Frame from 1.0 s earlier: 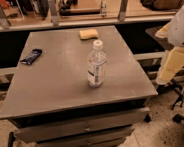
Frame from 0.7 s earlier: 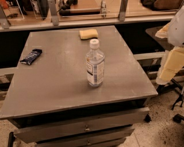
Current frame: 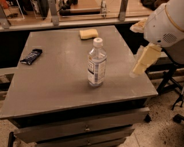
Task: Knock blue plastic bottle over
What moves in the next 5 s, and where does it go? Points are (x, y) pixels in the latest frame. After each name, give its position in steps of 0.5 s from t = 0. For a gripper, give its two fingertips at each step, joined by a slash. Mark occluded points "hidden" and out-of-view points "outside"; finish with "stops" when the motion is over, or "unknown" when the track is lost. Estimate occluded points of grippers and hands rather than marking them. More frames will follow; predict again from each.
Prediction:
clear plastic bottle with blue and white label: (97, 65) (97, 65) (96, 65) (96, 65) (96, 65) (96, 65) (96, 65) (93, 67) (84, 70) (82, 61) (79, 44)
robot gripper with yellow fingers: (133, 76)/(131, 29) (119, 77)/(116, 34) (105, 79)/(102, 40) (97, 79)/(93, 43) (101, 78)/(96, 44) (108, 78)/(100, 42) (104, 78)/(98, 48) (96, 77)/(93, 57) (87, 81)/(83, 61) (85, 71)/(81, 53) (81, 53)/(78, 38)

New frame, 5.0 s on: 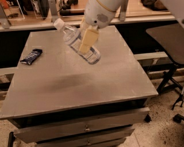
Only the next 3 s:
clear plastic bottle with blue and white label: (79, 44) (72, 49) (76, 63) (83, 60) (90, 58) (95, 55) (96, 52)
robot gripper with yellow fingers: (81, 53)/(78, 38) (74, 59)/(72, 44) (76, 71)/(76, 57) (84, 68)/(83, 54) (91, 64)/(90, 51) (95, 63)/(94, 47) (95, 67)/(93, 41)

